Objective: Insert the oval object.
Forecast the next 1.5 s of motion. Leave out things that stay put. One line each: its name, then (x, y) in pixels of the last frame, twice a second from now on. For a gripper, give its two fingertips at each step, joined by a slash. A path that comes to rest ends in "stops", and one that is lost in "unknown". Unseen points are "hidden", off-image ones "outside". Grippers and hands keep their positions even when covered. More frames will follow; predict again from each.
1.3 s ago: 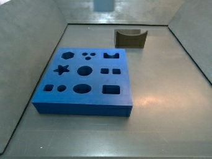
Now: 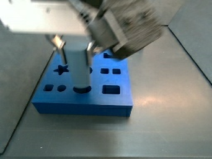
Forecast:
gray-blue oval peg: (79, 64) (82, 71) (77, 72) (77, 80)
robot gripper: (65, 63)/(89, 65) (69, 69)/(92, 71) (65, 71)/(88, 73) (66, 79)/(89, 81)

